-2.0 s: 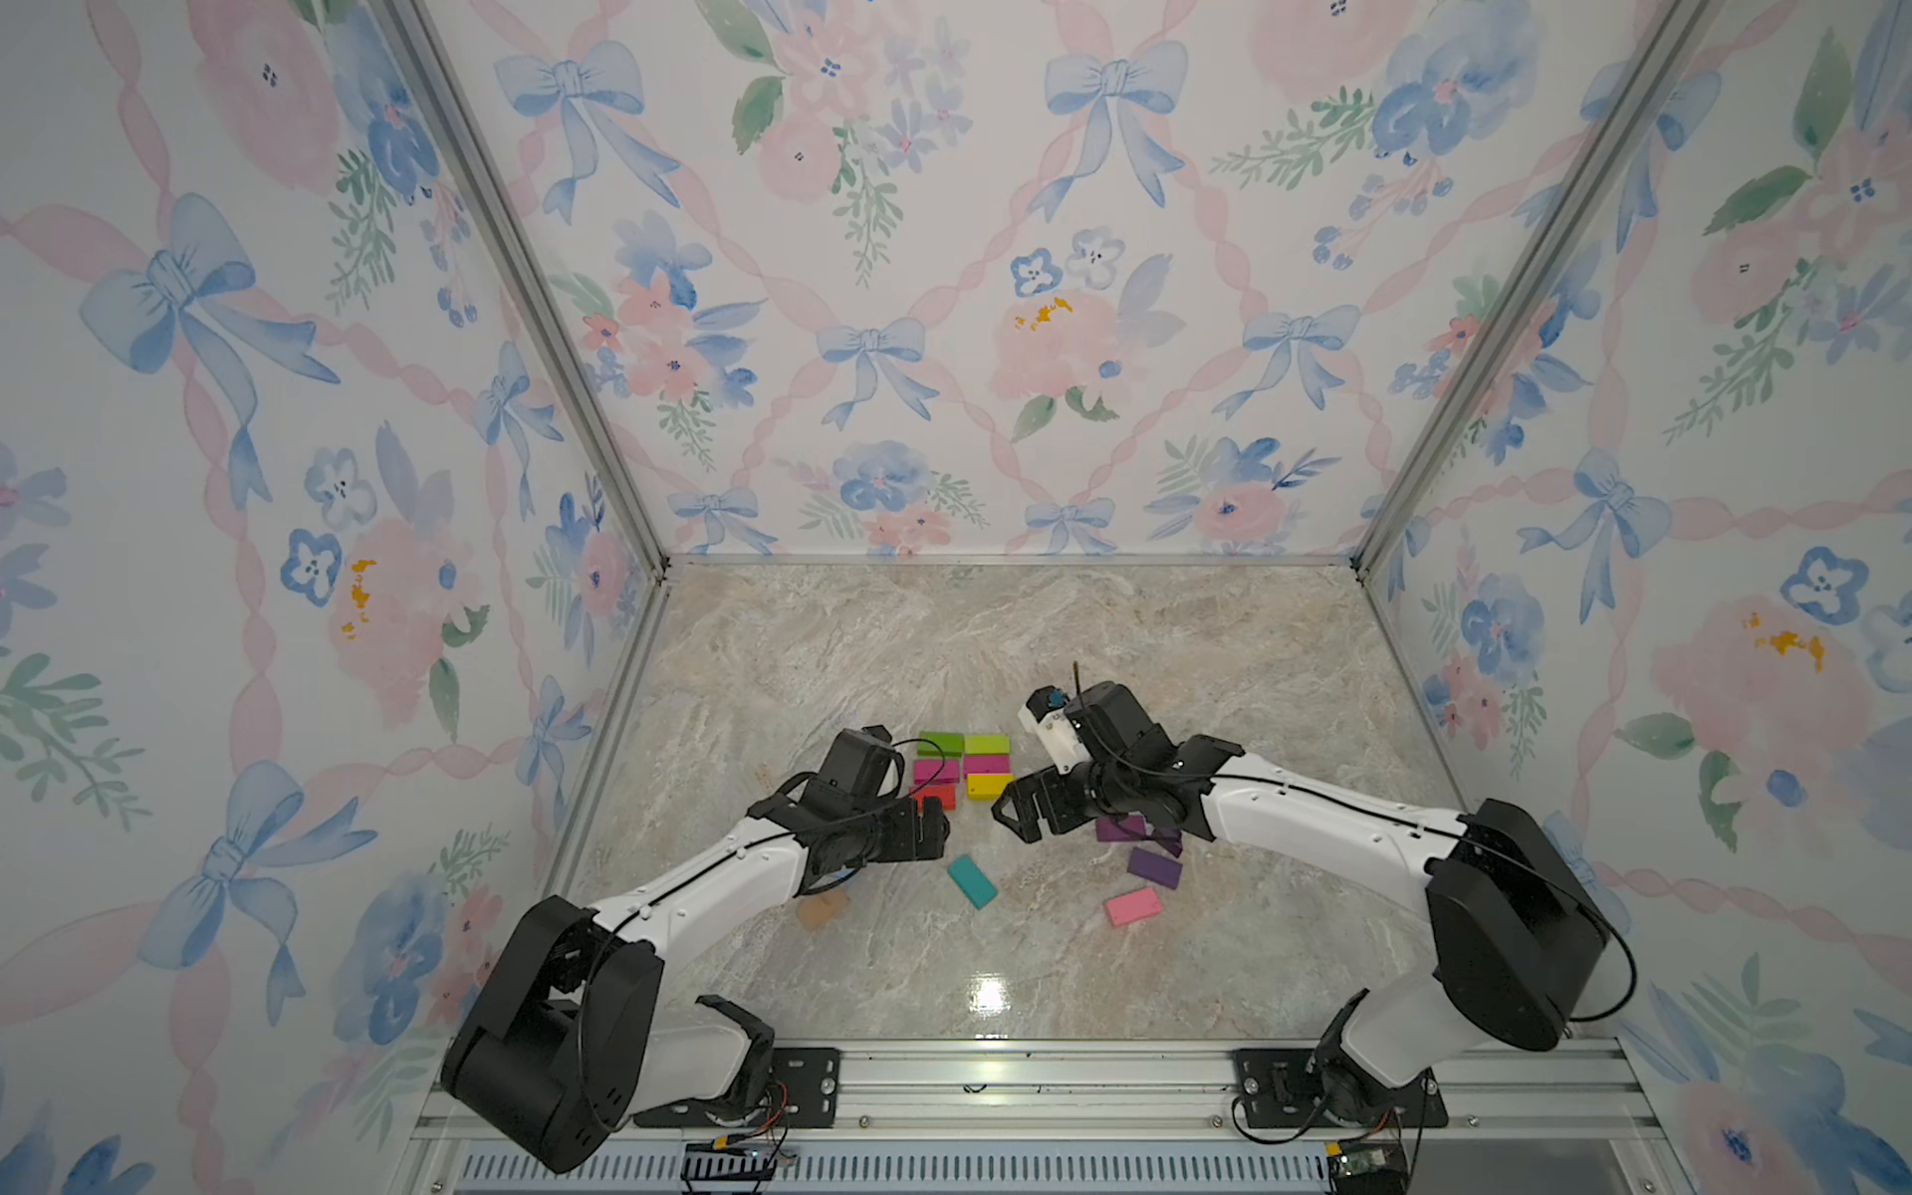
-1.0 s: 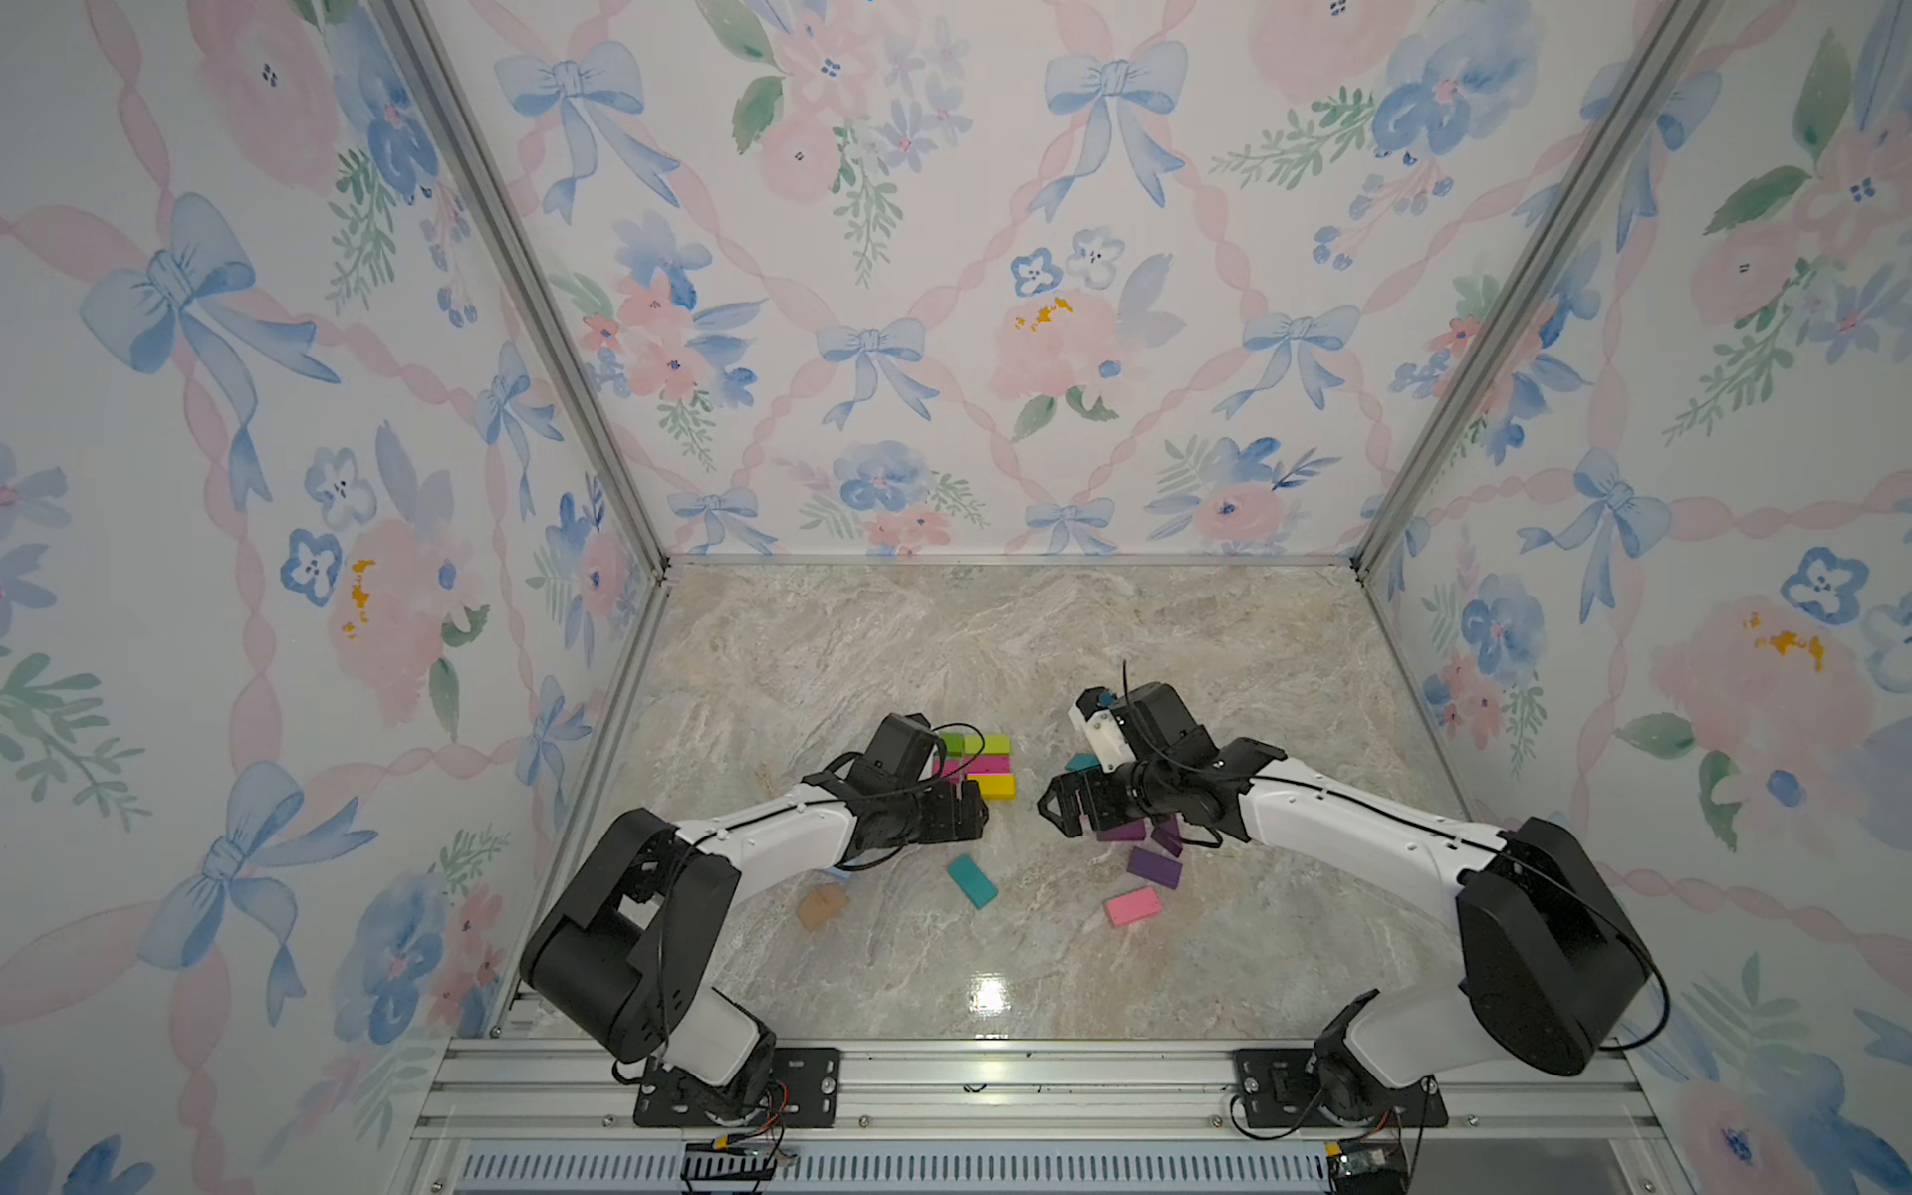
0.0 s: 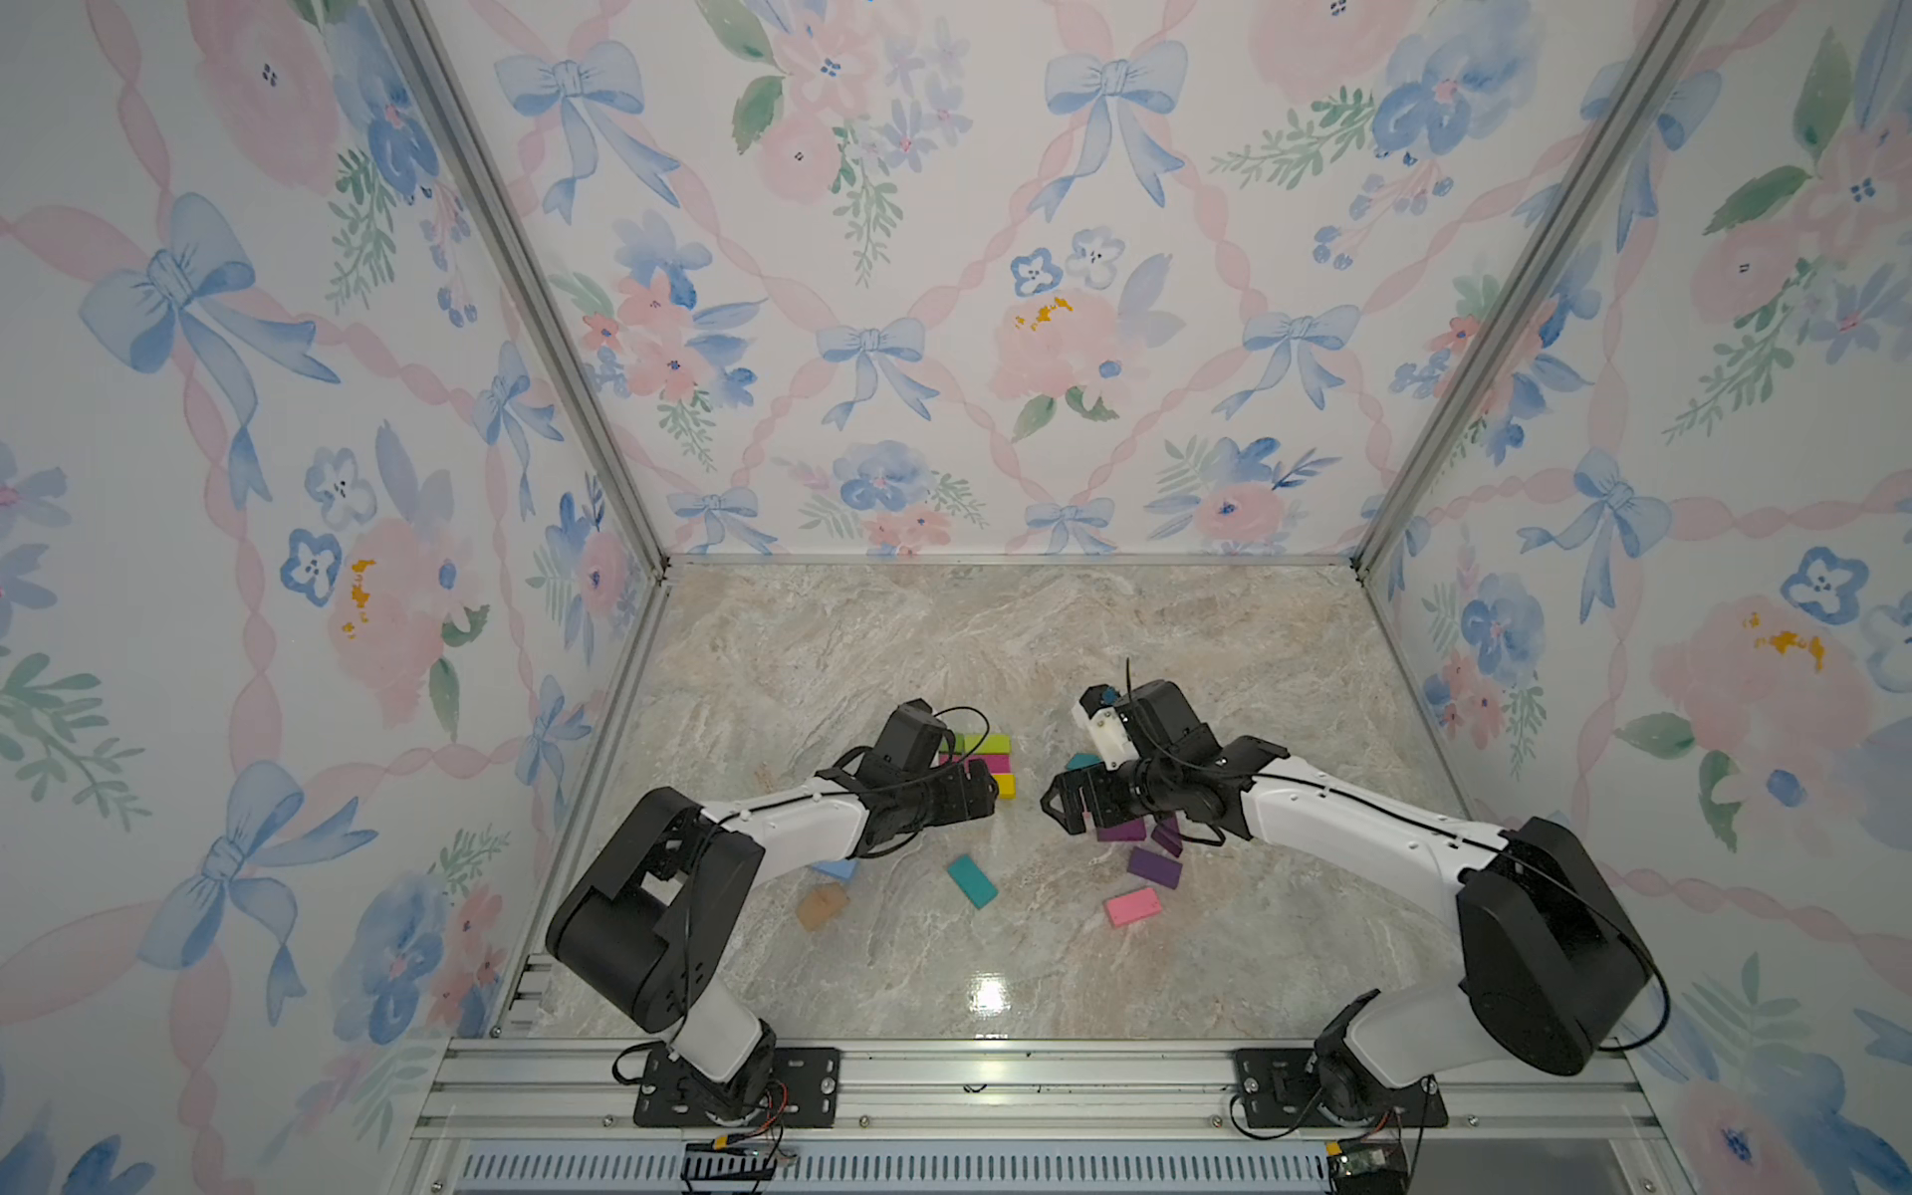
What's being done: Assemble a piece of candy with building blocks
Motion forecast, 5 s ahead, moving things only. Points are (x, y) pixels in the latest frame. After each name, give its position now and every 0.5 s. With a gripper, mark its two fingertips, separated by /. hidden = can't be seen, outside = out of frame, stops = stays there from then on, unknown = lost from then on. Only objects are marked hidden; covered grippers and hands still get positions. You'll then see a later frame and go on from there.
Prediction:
robot's left gripper: (934, 803)/(997, 790) (935, 804)/(997, 790) (877, 791)/(935, 769) (860, 784)/(917, 761) (854, 785)/(911, 761) (857, 772)/(912, 746) (880, 764)/(925, 731) (898, 755)/(939, 719) (916, 747)/(956, 713) stops
robot's right gripper: (1045, 804)/(1105, 786) (1044, 805)/(1104, 787) (985, 823)/(1042, 800) (949, 829)/(1004, 808) (935, 818)/(989, 800) (950, 794)/(1004, 776) (1026, 772)/(1081, 758) (1049, 767)/(1103, 754) (1068, 770)/(1120, 759) stops

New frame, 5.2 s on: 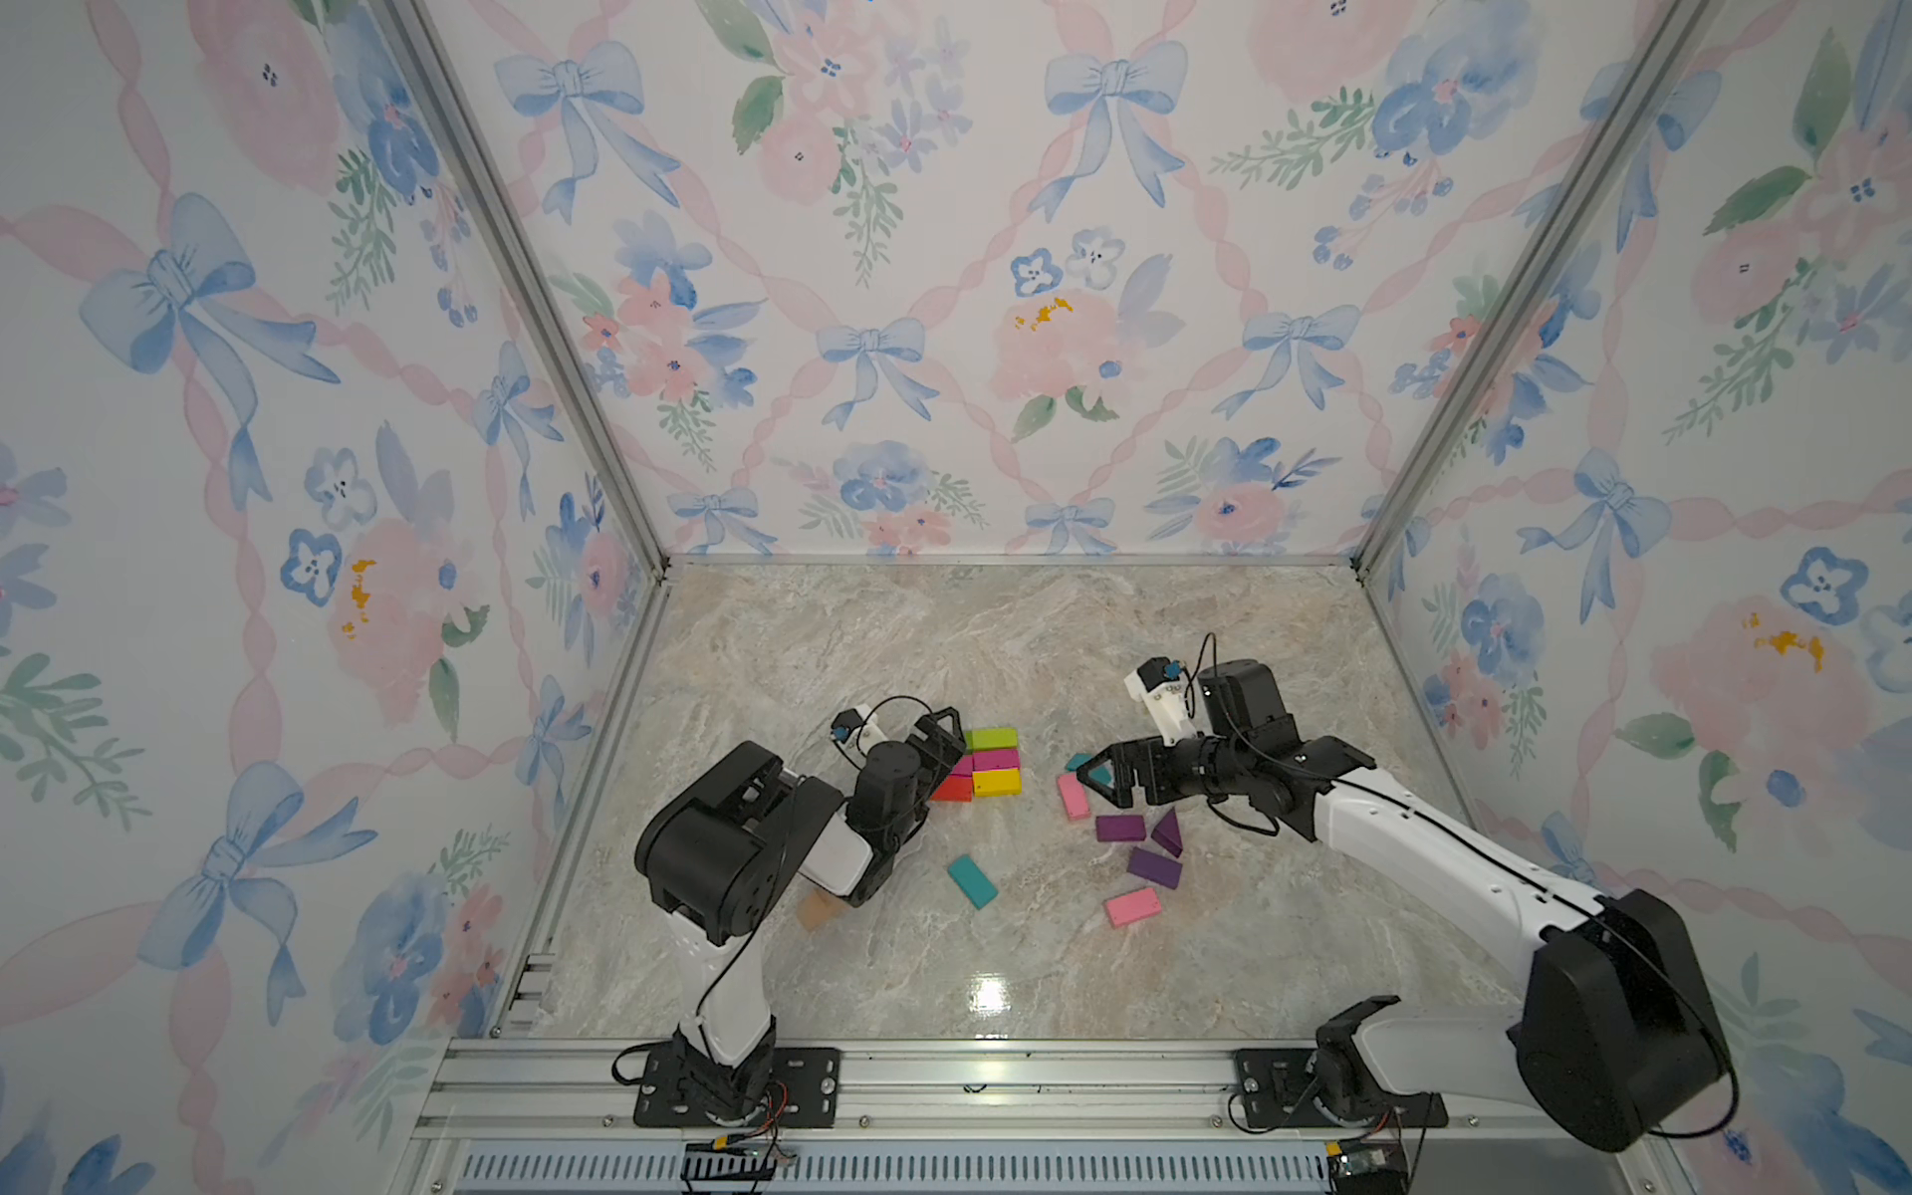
robot's left gripper: (925, 753)/(957, 715) (928, 756)/(958, 716) (919, 760)/(960, 722) (910, 807)/(973, 789) (954, 809)/(1018, 798) (962, 801)/(1026, 790) (921, 755)/(986, 744) (873, 769)/(939, 760) stops
robot's right gripper: (1080, 773)/(1132, 762) (1089, 772)/(1141, 761) (1098, 784)/(1151, 772) (1112, 798)/(1170, 784) (1114, 800)/(1174, 787) (1115, 801)/(1175, 789) (1096, 784)/(1158, 768) (1052, 792)/(1110, 763) (1081, 778)/(1118, 760) (1081, 780)/(1109, 767) (1082, 769)/(1099, 761)

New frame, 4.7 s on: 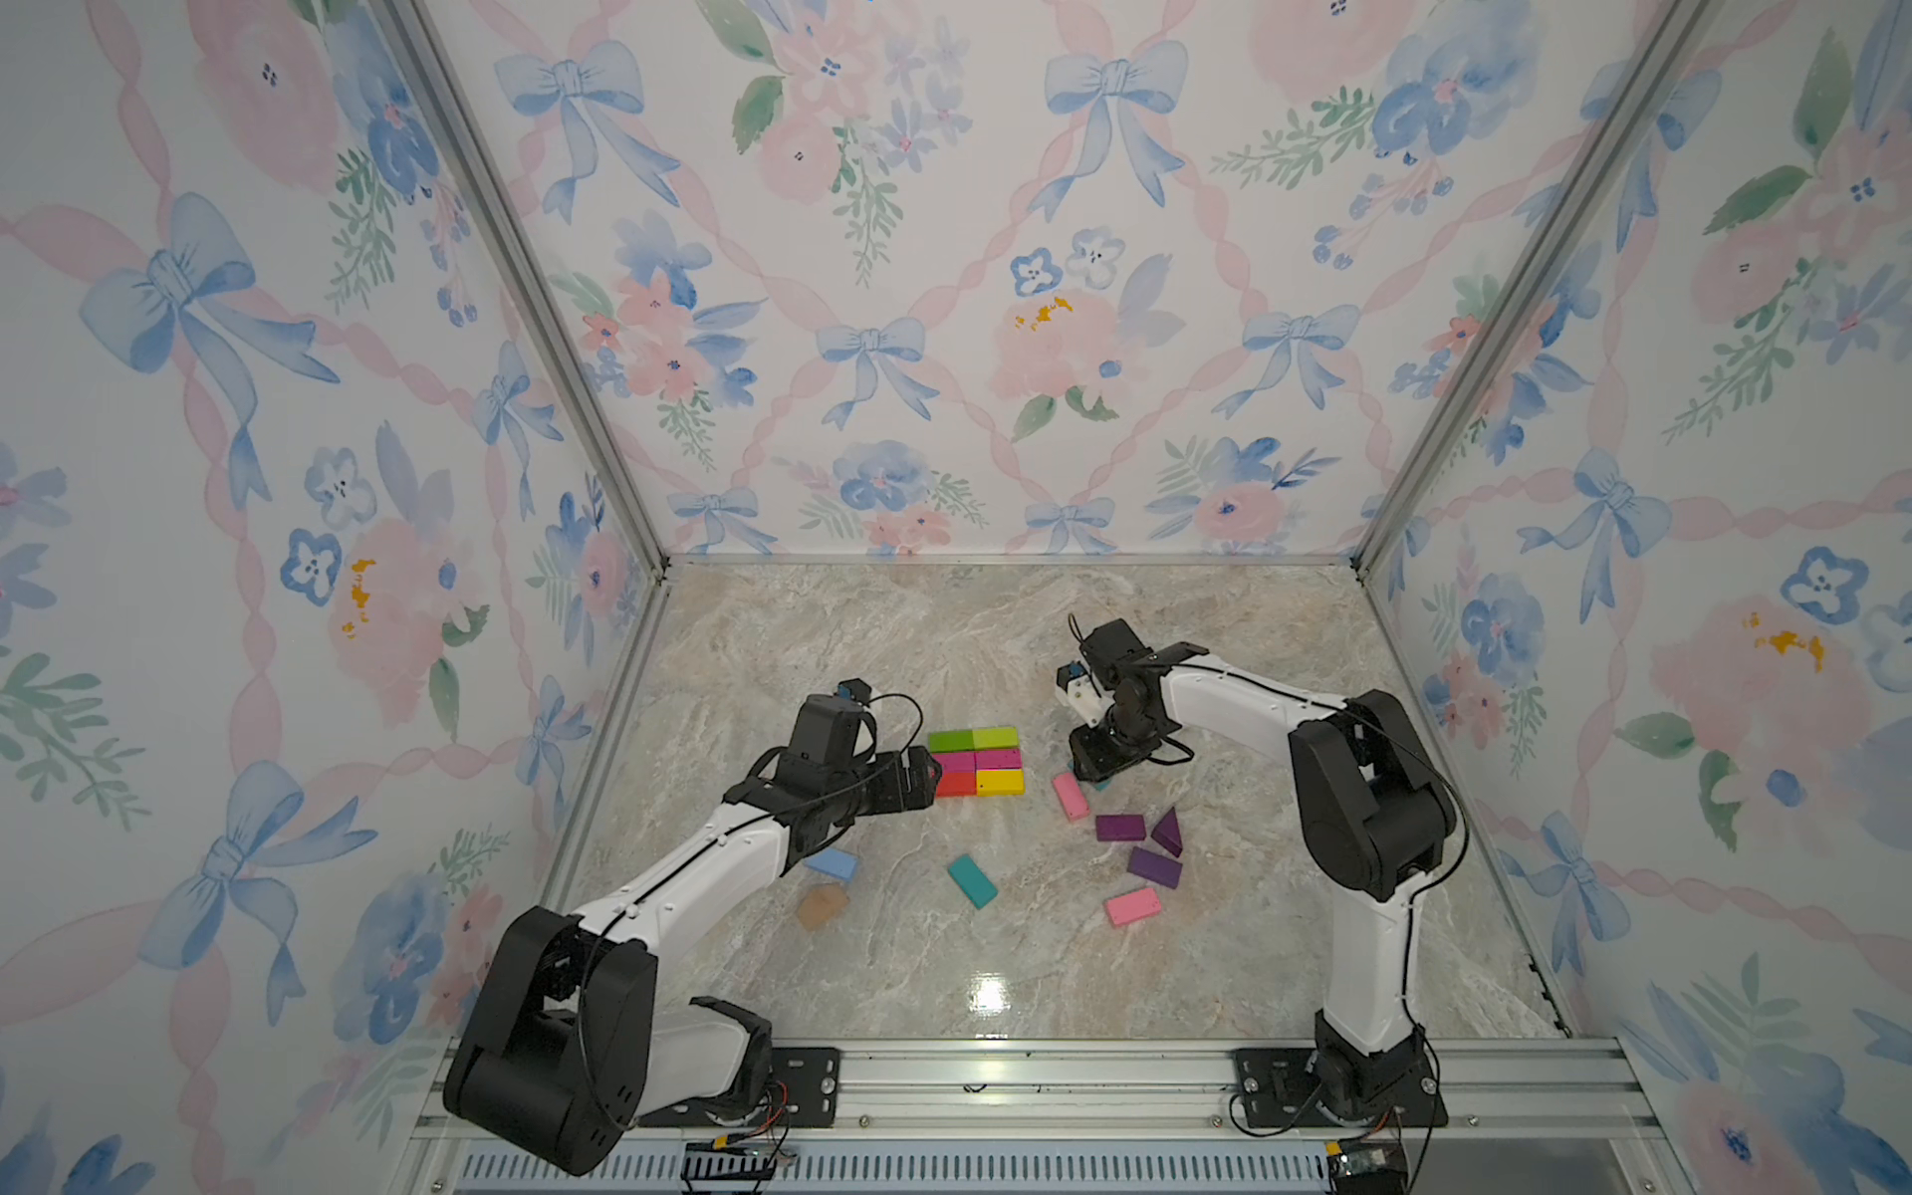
teal triangular block: (1087, 771) (1102, 783) (1028, 857) (1014, 851) (1008, 851) (1007, 851) hidden hidden hidden hidden (968, 822)
robot's left gripper: (874, 779)/(940, 771) (875, 769)/(940, 762) (880, 788)/(944, 783) (886, 798)/(948, 794) (905, 800)/(970, 801) (970, 826)/(1034, 827) (991, 842)/(1046, 841) (993, 850)/(1024, 849) (1000, 841)/(1023, 840) (964, 817)/(984, 815) (959, 830)/(976, 828)
robot's right gripper: (1079, 775)/(1102, 763) (1086, 775)/(1104, 768) (1015, 850)/(1030, 850) (1002, 839)/(1023, 842) (1019, 840)/(1048, 841) (1100, 814)/(1151, 807) (1119, 821)/(1170, 810) (1122, 824)/(1172, 814) (1110, 831)/(1159, 813) (1029, 864)/(1061, 805) (974, 850)/(994, 784)

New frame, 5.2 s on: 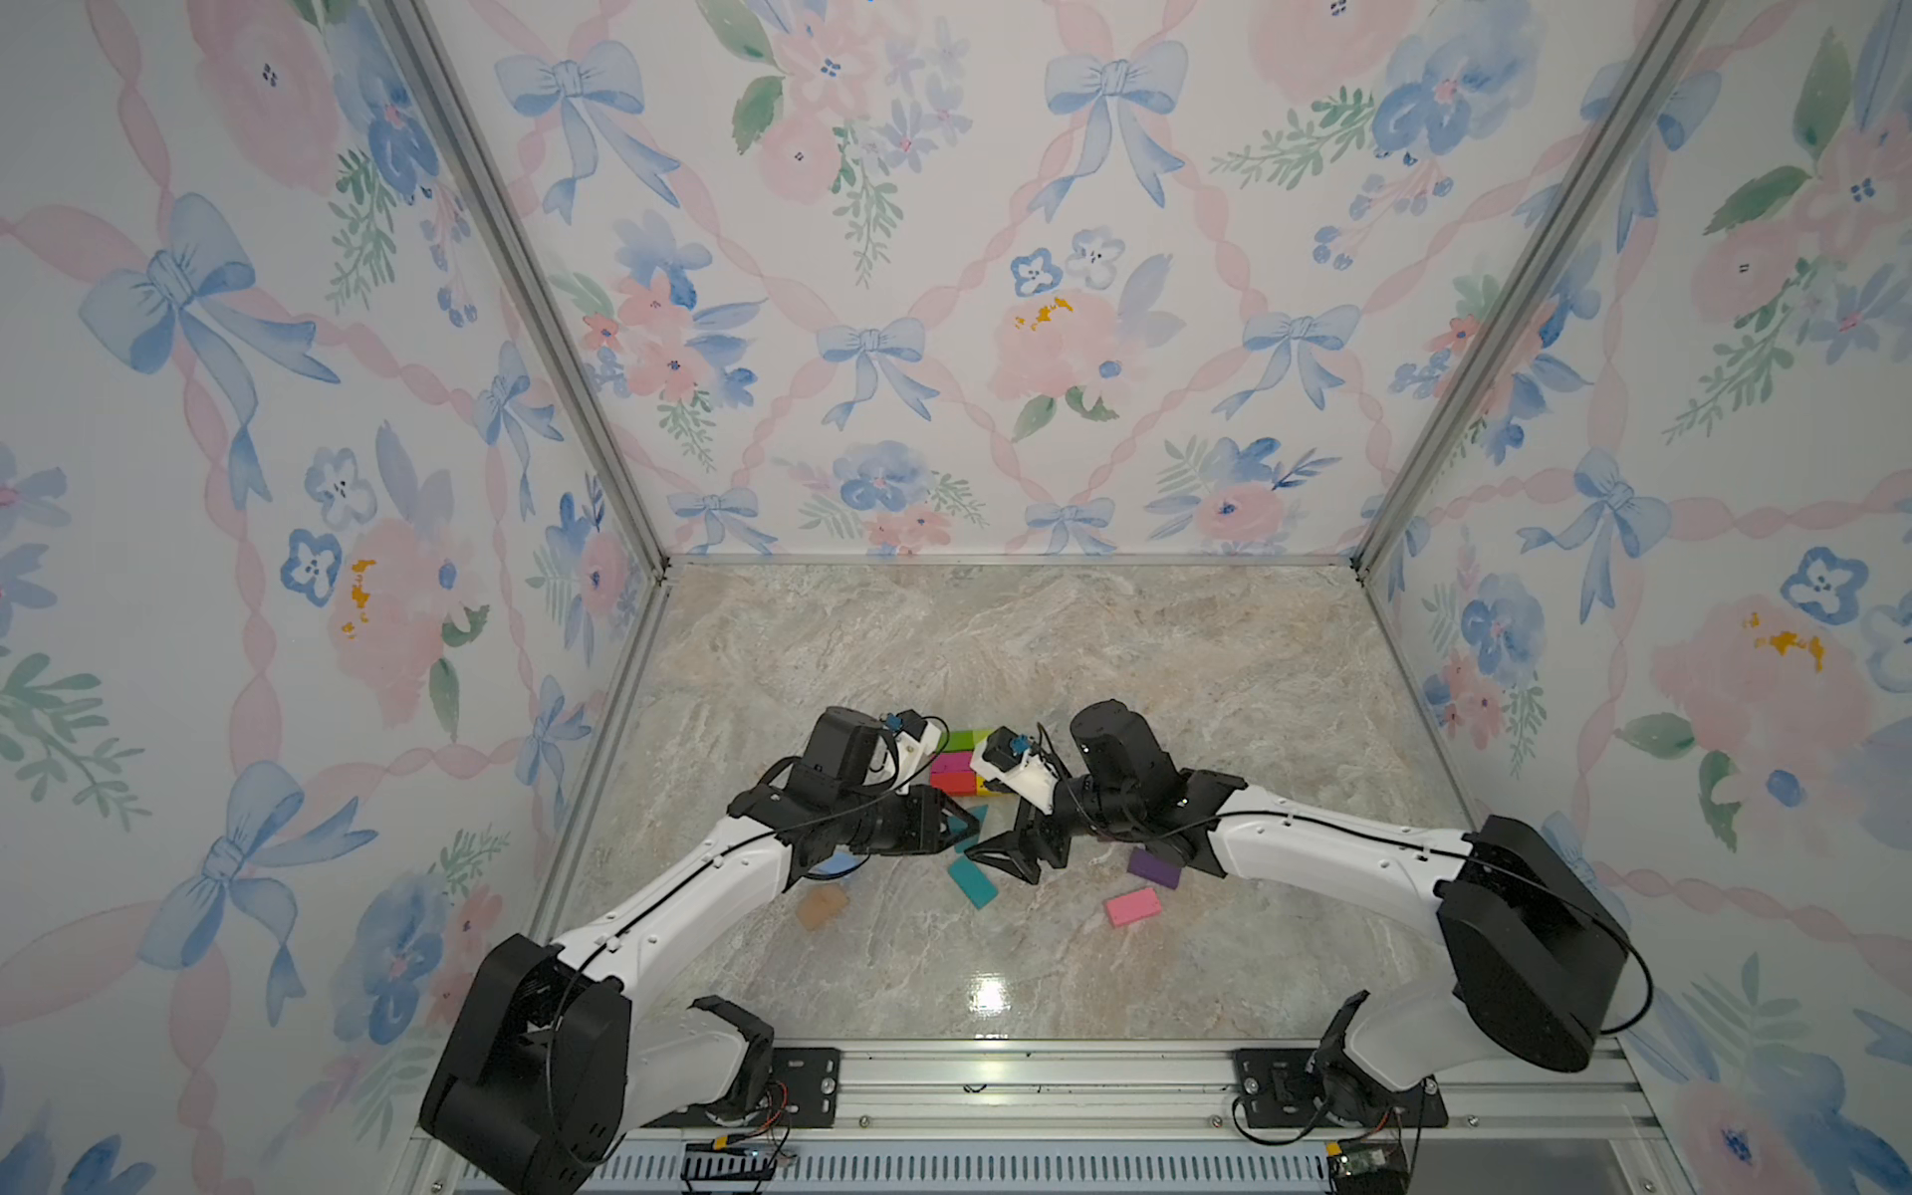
teal triangular block: (968, 822) (968, 822) (968, 822) (968, 822) (980, 786) (1001, 726) hidden hidden hidden hidden hidden
robot's left gripper: (959, 830)/(976, 828) (961, 830)/(978, 828) (961, 825)/(978, 824) (960, 825)/(977, 823) (946, 804)/(974, 800) (893, 752)/(933, 744) (883, 757)/(927, 751) stops
robot's right gripper: (967, 854)/(985, 788) (960, 854)/(975, 792) (959, 851)/(971, 804) (958, 848)/(970, 805) (969, 833)/(986, 794) (983, 706)/(1013, 682) (986, 693)/(1017, 674) (994, 708)/(1026, 690) (987, 709)/(1032, 684) (991, 709)/(1038, 692) (967, 693)/(1011, 681)

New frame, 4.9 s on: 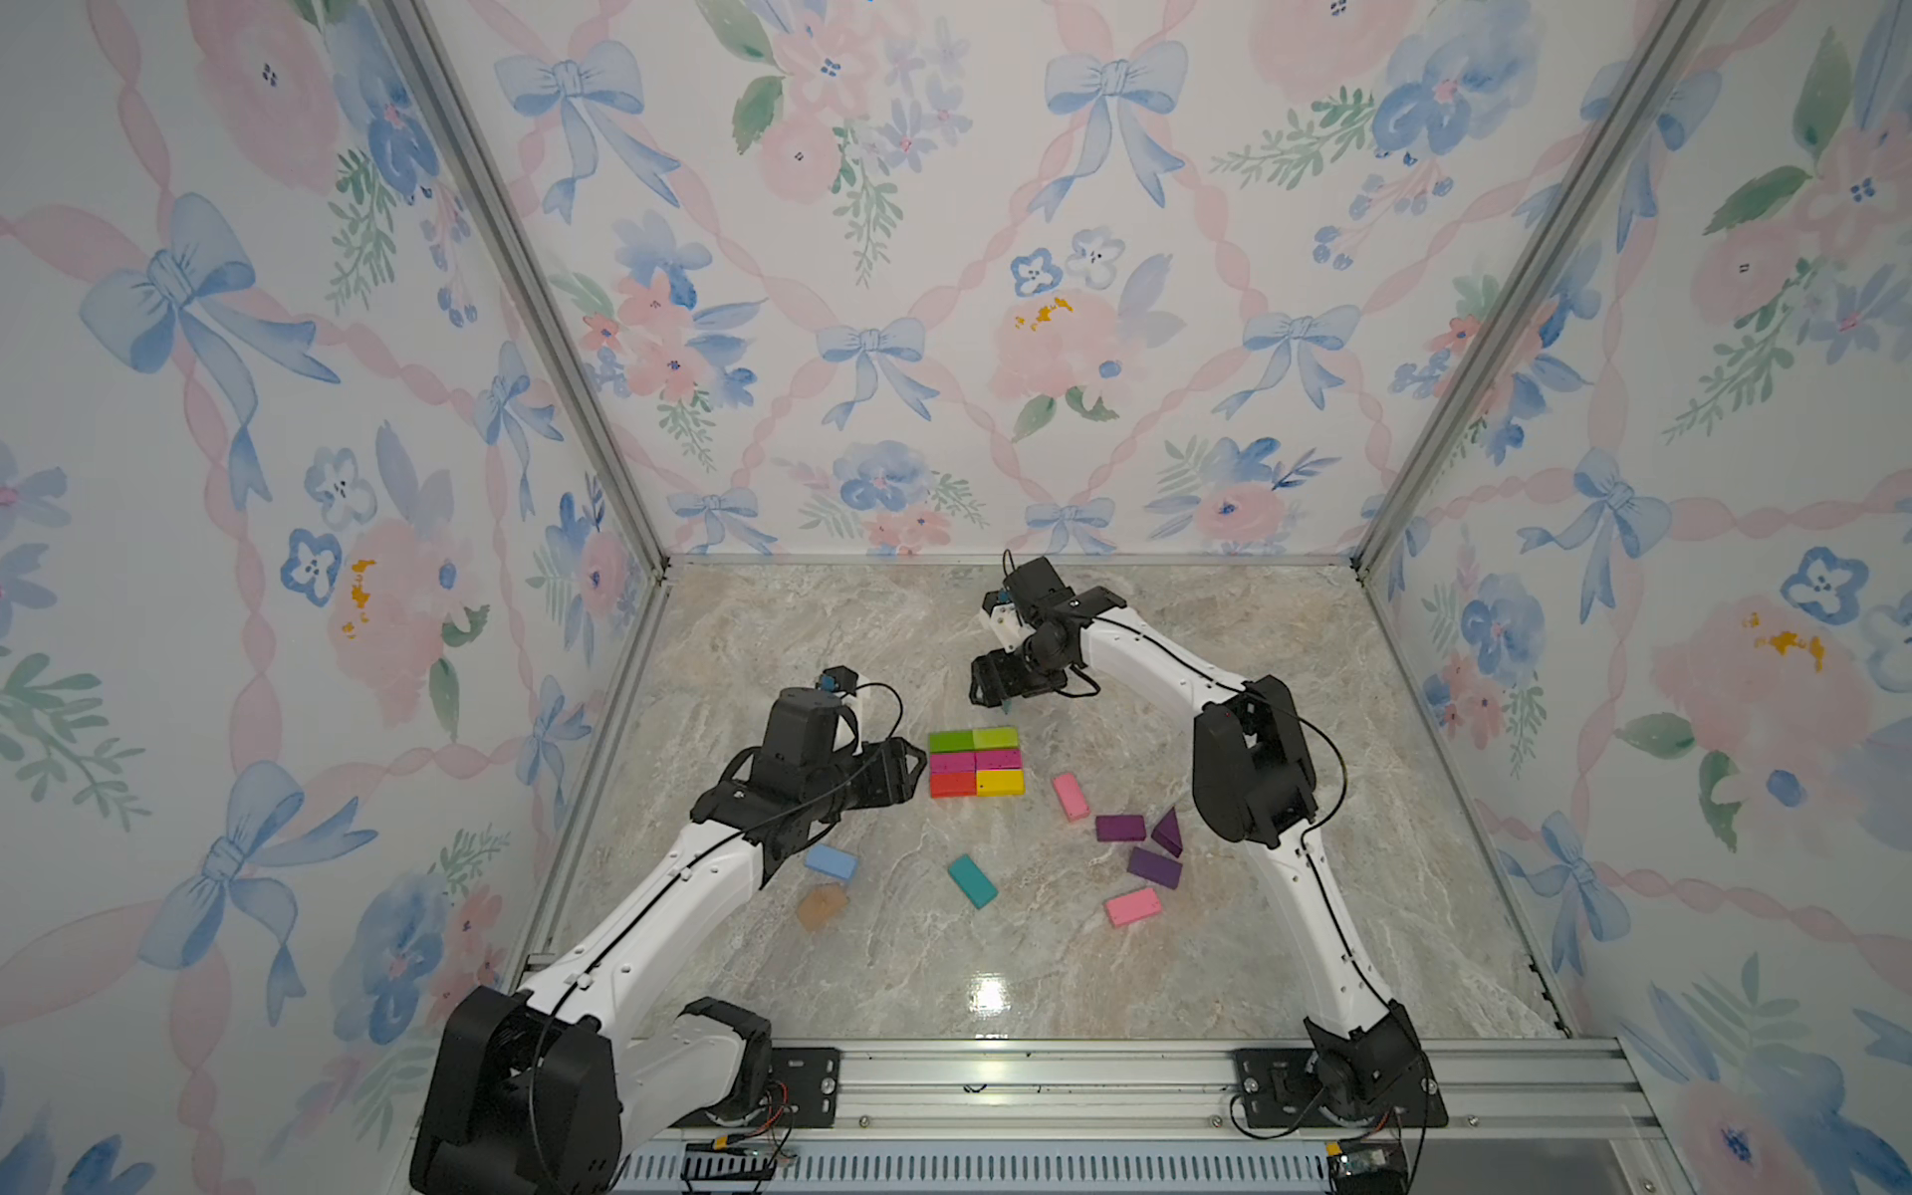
robot's left gripper: (880, 764)/(925, 759) (880, 764)/(925, 758) (881, 764)/(922, 758) (887, 763)/(917, 759) (887, 770)/(915, 766) (887, 773)/(915, 769) (884, 774)/(915, 770) (884, 774)/(915, 770) (884, 775)/(916, 770) (894, 732)/(932, 727) (926, 661)/(989, 654)
robot's right gripper: (971, 698)/(1015, 687) (954, 698)/(995, 681) (981, 714)/(1016, 686) (989, 708)/(1008, 690) (976, 702)/(989, 687) (966, 703)/(979, 685) (965, 709)/(980, 689) (962, 707)/(978, 687) (980, 703)/(997, 684) (1001, 708)/(1025, 686) (1058, 730)/(1116, 698)

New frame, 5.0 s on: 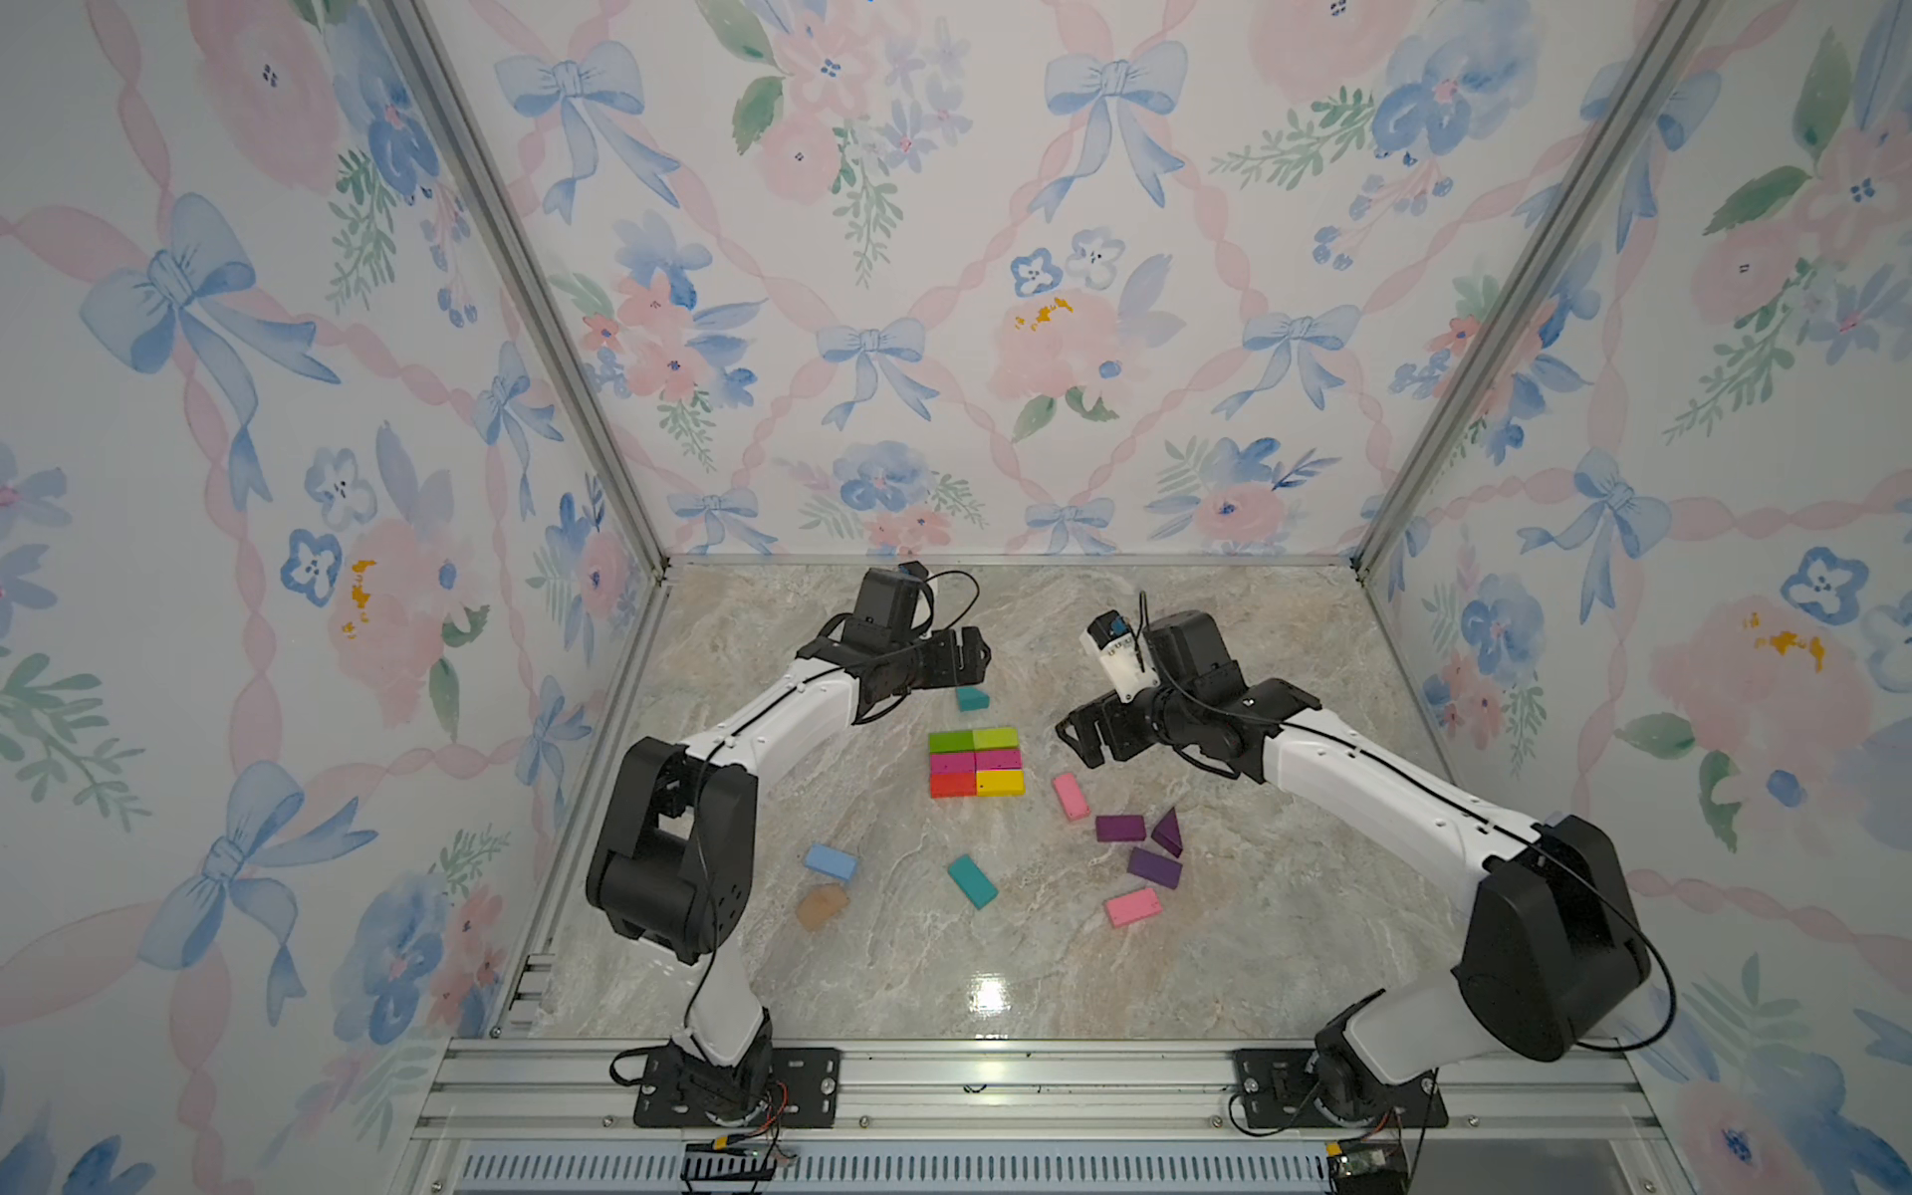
robot's left gripper: (926, 661)/(989, 654) (936, 644)/(997, 637) (941, 649)/(999, 645) (940, 669)/(985, 668) (931, 682)/(972, 681) (916, 659)/(956, 656) (917, 664)/(956, 662) (914, 682)/(954, 680) (913, 687)/(952, 686) (914, 685)/(956, 683) (922, 681)/(987, 683)
robot's right gripper: (1058, 729)/(1116, 697) (1059, 781)/(1118, 753) (1062, 783)/(1122, 757) (1063, 783)/(1123, 757) (1065, 780)/(1125, 755) (1069, 783)/(1129, 757) (1075, 783)/(1135, 758) (1082, 780)/(1143, 755) (1088, 778)/(1149, 753) (1090, 779)/(1151, 755) (1097, 791)/(1159, 768)

